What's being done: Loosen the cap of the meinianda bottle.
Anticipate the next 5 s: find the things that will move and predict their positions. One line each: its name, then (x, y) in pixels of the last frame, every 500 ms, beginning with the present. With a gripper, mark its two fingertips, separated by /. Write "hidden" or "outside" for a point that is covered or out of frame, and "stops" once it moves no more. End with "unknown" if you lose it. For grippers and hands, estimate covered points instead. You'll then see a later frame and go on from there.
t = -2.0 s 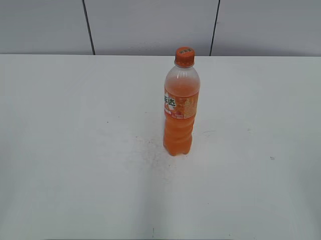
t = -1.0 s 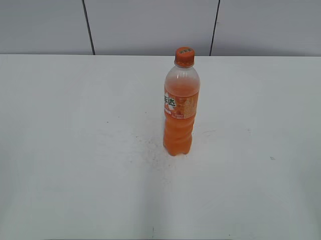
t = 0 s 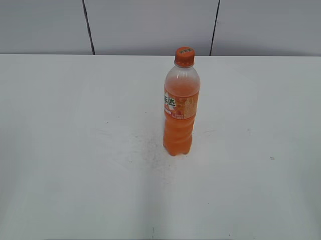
robot's left gripper: outside outside outside (43, 53)/(55, 60) (116, 100)/(120, 115) (162, 103)/(166, 122) (181, 112)/(185, 132) (180, 110)/(185, 124) stops
robot's right gripper: outside outside outside outside outside outside outside outside outside (279, 22)/(294, 20) (192, 27)/(206, 24)

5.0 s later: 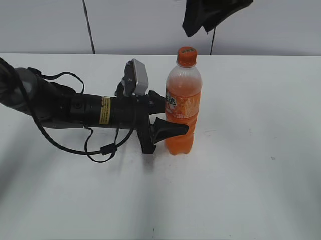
robot's right gripper: (190, 30)/(205, 27) (183, 43)/(206, 38) (178, 56)/(200, 51) (180, 58)/(193, 54) (188, 64)/(183, 51) (187, 60)/(184, 40) (176, 26)/(204, 25) (170, 49)/(196, 49) (172, 57)/(193, 56) (177, 60)/(187, 53) (183, 63)/(183, 51)

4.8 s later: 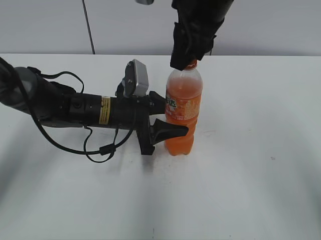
robot's right gripper: (183, 62)/(184, 51) (182, 64)/(183, 50) (179, 39)/(199, 24) (181, 56)/(210, 54) (179, 54)/(202, 53) (182, 56)/(196, 52) (192, 61)/(190, 48) (192, 62)/(196, 39) (182, 32)/(213, 33) (175, 55)/(201, 55) (180, 56)/(195, 54)

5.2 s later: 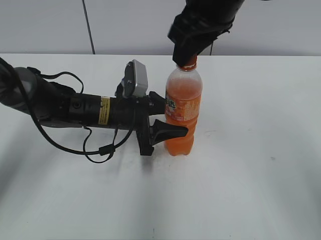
orange bottle cap: (187, 58) (187, 57) (187, 56) (187, 56) (186, 56) (187, 56) (187, 56) (186, 49) (194, 28) (255, 9) (271, 46)
robot's right gripper: (183, 61)/(192, 52) (191, 62)/(187, 48) (183, 37)/(187, 11) (178, 22)/(212, 26) (168, 54)/(195, 57) (176, 57)/(191, 57) (177, 62)/(185, 53) (179, 61)/(182, 51) (180, 27)/(186, 16) outside (261, 46)/(275, 42)

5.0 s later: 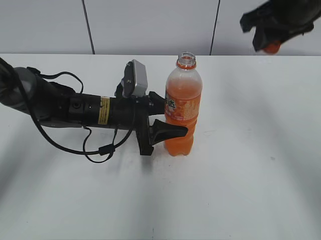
orange bottle cap: (271, 46) (253, 123) (246, 135) (241, 138) stops
robot's left gripper: (181, 112)/(184, 126) (181, 112)/(185, 126) (181, 112)/(185, 126) (181, 112)/(185, 126) (181, 112)/(185, 126) (180, 111)/(185, 132) (139, 103)/(142, 121) (63, 37)/(81, 53) (9, 52)/(32, 63) outside outside
robot's right gripper: (261, 46)/(275, 42) (242, 122)/(255, 120) (237, 132)/(249, 131) (232, 136)/(243, 134) (227, 137)/(247, 133) (229, 110)/(252, 106) (244, 80)/(269, 73) (276, 54)/(300, 38) (318, 39)/outside outside outside

